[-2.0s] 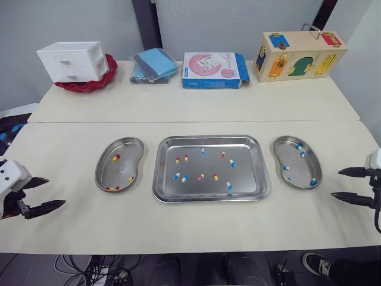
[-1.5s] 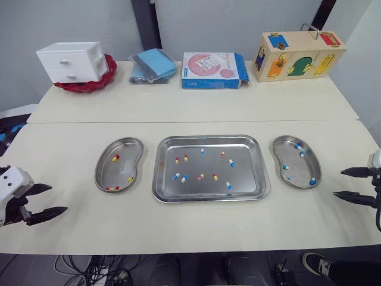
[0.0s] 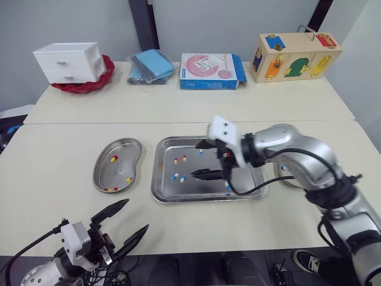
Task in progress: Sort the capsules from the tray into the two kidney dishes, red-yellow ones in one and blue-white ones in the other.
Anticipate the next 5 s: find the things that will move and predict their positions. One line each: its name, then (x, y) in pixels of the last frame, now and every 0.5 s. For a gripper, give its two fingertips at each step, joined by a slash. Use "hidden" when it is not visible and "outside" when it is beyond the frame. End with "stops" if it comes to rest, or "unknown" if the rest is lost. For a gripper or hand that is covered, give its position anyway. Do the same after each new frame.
blue-white capsule: (174, 176) hidden hidden hidden hidden hidden (234, 156) (292, 158) (292, 167) (293, 172) (294, 173)
red-yellow capsule: (176, 161) hidden hidden hidden hidden hidden (179, 160) (179, 160) (180, 160) (183, 160) (184, 160)
blue-white capsule: (183, 179) hidden hidden hidden hidden hidden (185, 178) (186, 178) (187, 178) (189, 178) (190, 178)
red-yellow capsule: (185, 158) hidden hidden hidden hidden hidden (188, 158) (188, 158) (189, 158) (192, 158) (193, 158)
red-yellow capsule: (199, 178) hidden hidden hidden hidden hidden (202, 177) (203, 177) (203, 177) (205, 177) (207, 177)
red-yellow capsule: (129, 180) (128, 180) (128, 179) (128, 179) (128, 179) (129, 179) (131, 178) (133, 178) (133, 178) (137, 176) (138, 175)
left gripper: (130, 199)/(149, 224) (129, 198)/(149, 222) (128, 197)/(149, 221) (128, 196)/(149, 220) (127, 197)/(148, 220) (129, 197)/(149, 222) (144, 202)/(158, 233) (154, 205)/(165, 240) (155, 205)/(166, 240) (141, 198)/(154, 229) (140, 182)/(152, 210)
right gripper: (195, 147)/(189, 174) (182, 157)/(178, 178) (172, 166)/(169, 182) (172, 170)/(170, 181) (172, 174)/(171, 179) (172, 169)/(171, 173) (234, 154)/(233, 159) (292, 156)/(290, 161) (310, 161)/(299, 171) (299, 183)/(288, 204) (283, 194)/(271, 219)

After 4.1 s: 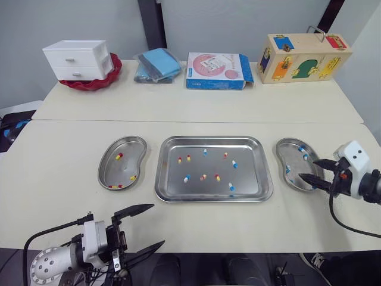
red-yellow capsule: (180, 160) (183, 160) (184, 160) (184, 160) (182, 160) (183, 159) (183, 159) (183, 159) (183, 159) (175, 154) (139, 156)
left gripper: (155, 205)/(166, 240) (138, 197)/(151, 226) (140, 178)/(152, 206) (148, 159)/(156, 185) (173, 143)/(173, 166) (179, 148)/(180, 166) (182, 150)/(182, 167) (183, 154)/(184, 165) (184, 156)/(185, 162) (175, 150)/(176, 157) (139, 153)/(142, 159)
right gripper: (313, 162)/(298, 174) (296, 188)/(286, 212) (280, 196)/(268, 221) (266, 202)/(252, 227) (264, 201)/(248, 224) (263, 199)/(246, 222) (263, 198)/(244, 221) (262, 199)/(244, 222) (262, 200)/(243, 223) (258, 204)/(241, 231) (254, 204)/(242, 236)

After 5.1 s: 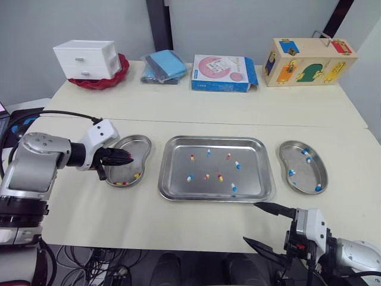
red-yellow capsule: (130, 157) (125, 154) (121, 153) hidden (136, 154) (136, 155) (136, 155) (136, 156) (134, 156) stops
left gripper: (131, 154)/(134, 160) (126, 151)/(134, 163) (121, 149)/(134, 167) (121, 149)/(134, 168) (117, 151)/(130, 170) (115, 149)/(128, 168) (97, 164)/(111, 184) (72, 187)/(88, 209) (86, 189)/(100, 213) (113, 193)/(126, 221) (124, 197)/(141, 225)
right gripper: (253, 204)/(242, 237) (253, 201)/(243, 234) (253, 199)/(243, 231) (253, 199)/(242, 230) (252, 196)/(241, 227) (256, 200)/(246, 233) (287, 202)/(278, 231) (333, 200)/(323, 222) (323, 193)/(315, 217) (283, 182)/(278, 207) (235, 177)/(231, 196)

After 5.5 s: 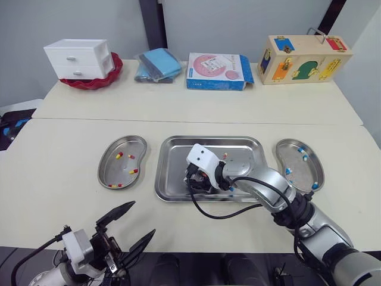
blue-white capsule: (186, 178) hidden hidden hidden hidden hidden (296, 167) (294, 180) stops
left gripper: (136, 201)/(156, 229) (136, 198)/(156, 226) (136, 197)/(157, 224) (136, 195)/(157, 222) (138, 194)/(158, 221) (159, 201)/(173, 240) (172, 204)/(182, 249) (170, 199)/(182, 240) (131, 200)/(149, 229) (51, 193)/(76, 209) (63, 187)/(86, 205)
right gripper: (187, 171)/(184, 185) (185, 174)/(183, 183) (184, 175)/(182, 181) (183, 175)/(181, 180) (189, 173)/(186, 179) (257, 162)/(252, 166) (303, 156)/(294, 164) (316, 157)/(295, 175) (332, 172)/(318, 192) (340, 189)/(331, 212) (330, 193)/(320, 217)

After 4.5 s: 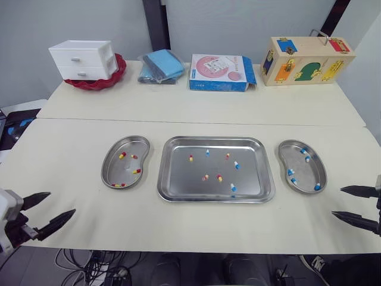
red-yellow capsule: (191, 158) (190, 159) (192, 159) (192, 158) (192, 158) (192, 157) (192, 157) (192, 158) (192, 159) (192, 159) (169, 151)
left gripper: (51, 193)/(76, 209) (63, 187)/(86, 205) (103, 162)/(118, 185) (138, 154)/(148, 177) (171, 150)/(176, 172) (193, 150)/(195, 169) (194, 152)/(195, 168) (193, 154)/(194, 165) (193, 156)/(194, 163) (193, 156)/(194, 163) (168, 148)/(170, 155)
right gripper: (340, 189)/(331, 212) (330, 193)/(320, 217) (293, 202)/(284, 231) (283, 204)/(271, 233) (279, 204)/(264, 232) (277, 203)/(259, 230) (278, 202)/(259, 227) (278, 201)/(258, 225) (277, 200)/(258, 225) (277, 200)/(258, 224) (266, 204)/(252, 237)

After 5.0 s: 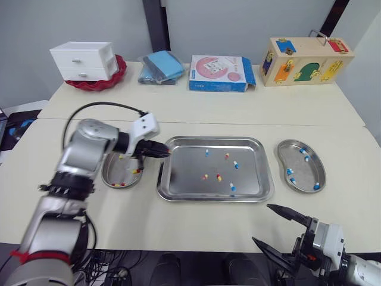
red-yellow capsule: (169, 151) (135, 164) (130, 163) (135, 159) (137, 159) (138, 158) hidden hidden hidden hidden hidden
left gripper: (168, 148)/(170, 155) (135, 160)/(138, 166) (128, 155)/(138, 167) (121, 157)/(134, 173) (54, 184)/(74, 200) (54, 184)/(74, 200) (89, 179)/(105, 197) (148, 170)/(156, 191) (207, 161)/(207, 185) (207, 167)/(208, 183) (207, 173)/(208, 180)
right gripper: (266, 204)/(252, 237) (255, 203)/(247, 240) (254, 203)/(245, 240) (261, 201)/(251, 235) (329, 191)/(316, 212) (322, 196)/(311, 220) (307, 199)/(295, 223) (287, 199)/(274, 224) (268, 199)/(252, 225) (268, 201)/(252, 227) (268, 202)/(252, 228)

